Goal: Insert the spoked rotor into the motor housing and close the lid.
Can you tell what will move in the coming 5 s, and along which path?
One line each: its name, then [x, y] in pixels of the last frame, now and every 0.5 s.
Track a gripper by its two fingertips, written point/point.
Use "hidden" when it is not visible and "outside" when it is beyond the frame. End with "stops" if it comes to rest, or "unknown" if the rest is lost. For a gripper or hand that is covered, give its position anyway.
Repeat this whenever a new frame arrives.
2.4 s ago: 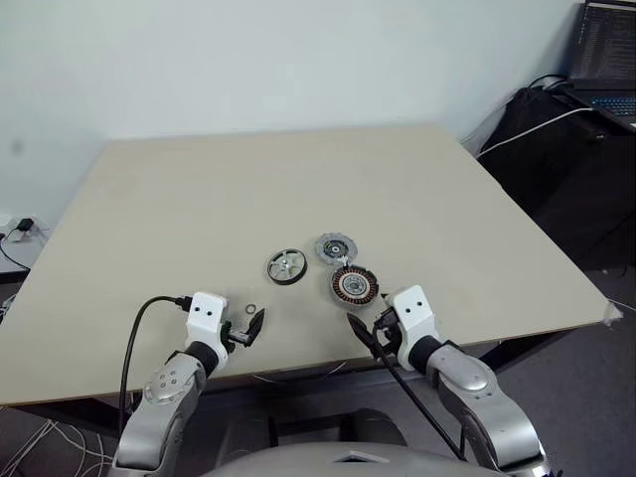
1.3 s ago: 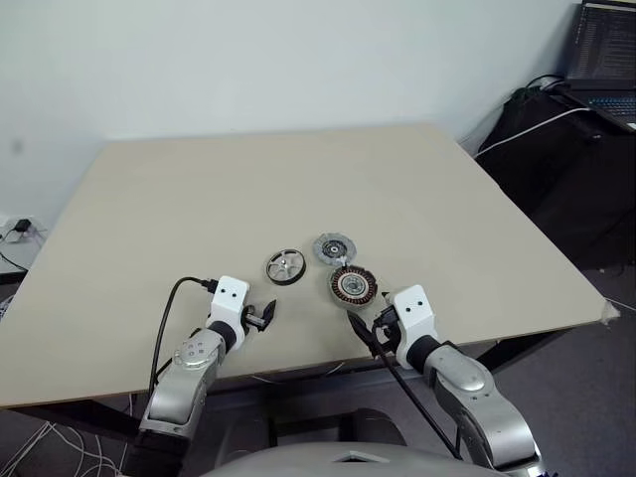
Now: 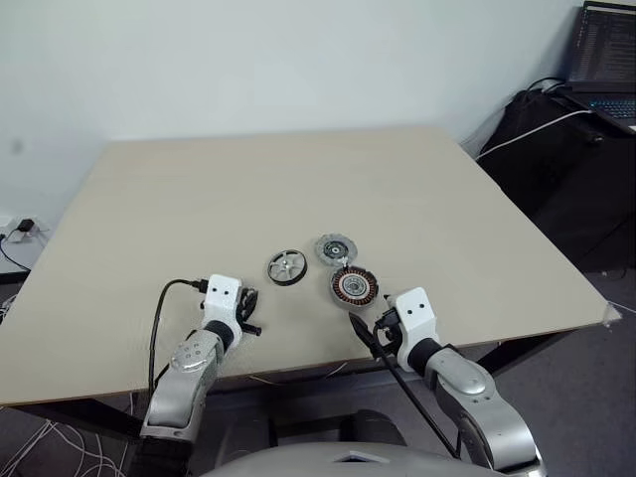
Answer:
small metal ring: [248, 292] [304, 267] [338, 270] [359, 279] [356, 283] [354, 285] [354, 285] [354, 285] [354, 285] [354, 285] hidden
left gripper: [245, 288]/[256, 290] [300, 263]/[312, 266] [334, 264]/[345, 269] [356, 272]/[365, 278] [353, 278]/[362, 284] [356, 276]/[366, 282] [329, 247]/[337, 252] [278, 264]/[285, 266] [273, 280]/[279, 281] [278, 290]/[284, 292] [277, 294]/[283, 295]
right gripper: [349, 313]/[385, 295] [347, 311]/[383, 294] [346, 312]/[382, 295] [346, 315]/[383, 298] [346, 315]/[383, 298] [346, 314]/[383, 298] [346, 313]/[383, 297] [351, 292]/[364, 286] [352, 284]/[358, 281] stops

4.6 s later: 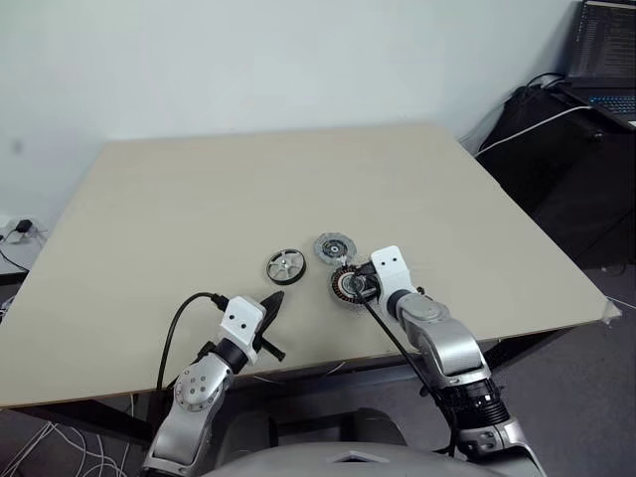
left gripper: [278, 290]/[284, 292] [276, 295]/[282, 296] [278, 295]/[284, 296] [278, 297]/[284, 299] [274, 304]/[280, 306] [273, 303]/[279, 304] [275, 303]/[281, 304] [281, 292]/[287, 294] [282, 291]/[288, 292] [283, 288]/[289, 289] [275, 292]/[281, 293]
right gripper: [351, 283]/[357, 279] [349, 282]/[355, 278] [348, 283]/[354, 279] [349, 282]/[355, 278] [341, 281]/[347, 277] [350, 286]/[356, 282] [346, 280]/[352, 276] [343, 283]/[349, 279] [354, 283]/[360, 279] [334, 279]/[341, 274] [307, 270]/[315, 267]

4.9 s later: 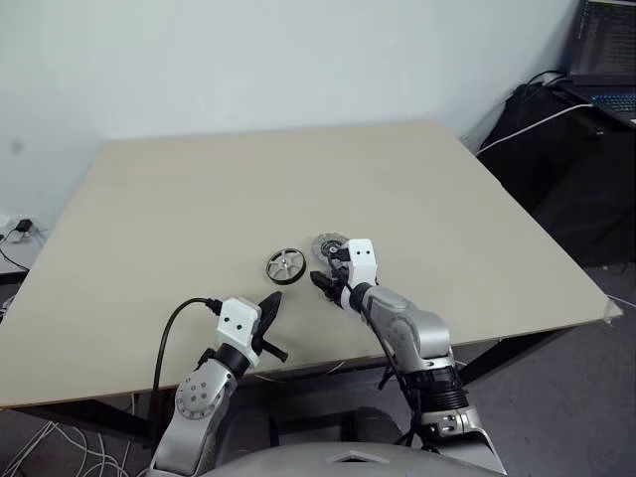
spoked rotor: [287, 266] [284, 266] [284, 266] [284, 266] [282, 265] [280, 262] [339, 245] [343, 258] [346, 270] [349, 277] [353, 278]
left gripper: [275, 291]/[281, 292] [273, 293]/[279, 294] [271, 299]/[277, 300] [268, 302]/[274, 303] [268, 303]/[274, 304] [268, 304]/[274, 305] [269, 307]/[275, 308] [271, 303]/[277, 304] [273, 299]/[279, 300] stops
right gripper: [311, 274]/[320, 271] [293, 255]/[297, 249] [287, 271]/[286, 264] [289, 275]/[287, 268] [291, 270]/[289, 264] [292, 263]/[291, 259] [356, 256]/[356, 249] [359, 269]/[359, 262] [363, 281]/[363, 274] [366, 288]/[366, 281] [370, 289]/[370, 282]

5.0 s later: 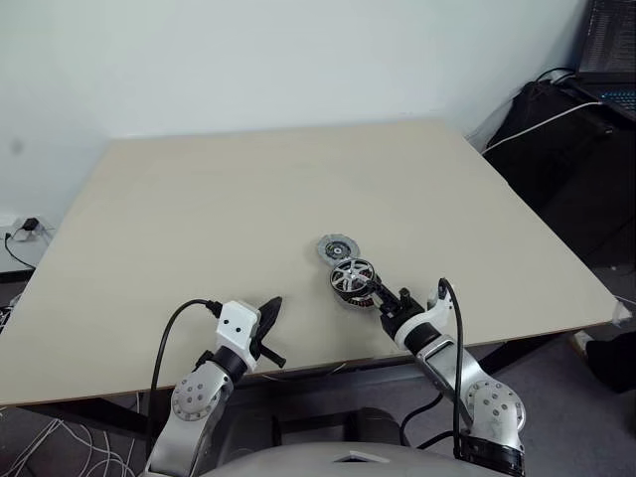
round grey motor lid: [338, 250] [334, 249] [334, 249] [329, 249] [326, 250] [329, 251] [331, 251] [331, 251] [331, 251] [352, 247] [361, 252]
right gripper: [370, 289]/[370, 282] [379, 290]/[380, 280] [394, 265]/[393, 254] [363, 277]/[366, 270] [346, 284]/[351, 280] [350, 288]/[355, 284] [354, 292]/[358, 287] [361, 300]/[364, 291] [362, 302]/[365, 290] stops

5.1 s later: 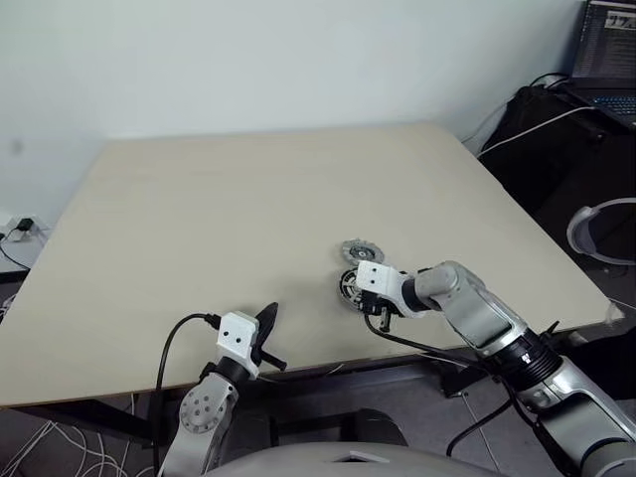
spoked rotor: [361, 286] [341, 296] [339, 297] [337, 298] [336, 299] [338, 299] [340, 298] [328, 297] [329, 281] [324, 284] [324, 284]
motor housing with copper coils: [361, 289] [341, 298] [339, 299] [337, 300] [336, 301] [338, 301] [340, 301] [327, 300] [329, 284] [324, 286] [324, 286]
round grey motor lid: [362, 253] [362, 266] [362, 268] [363, 269] [365, 270] [367, 271] [369, 272] [366, 284] [369, 279] hidden [368, 279]
right gripper: [360, 298]/[364, 286] [332, 300]/[337, 293] [341, 304]/[345, 295] [350, 307]/[354, 297] [357, 312]/[360, 300] [354, 312]/[357, 300] [350, 311]/[353, 299] [332, 308]/[336, 296] [323, 292]/[328, 283] [320, 288]/[326, 280] [339, 290]/[353, 281]

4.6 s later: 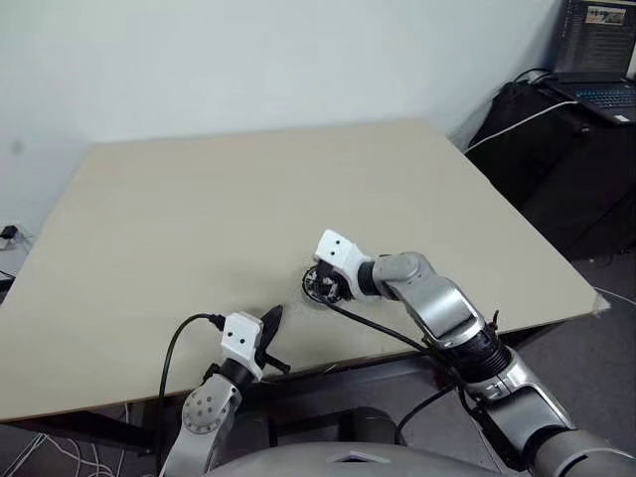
right gripper: [320, 285]/[326, 277] [344, 291]/[360, 281] [368, 297]/[395, 286] [375, 297]/[403, 285] [367, 290]/[392, 278] [370, 286]/[394, 275] [372, 285]/[390, 276] [376, 287]/[380, 276] [380, 288]/[379, 282] [384, 296]/[382, 290] [377, 307]/[376, 299]

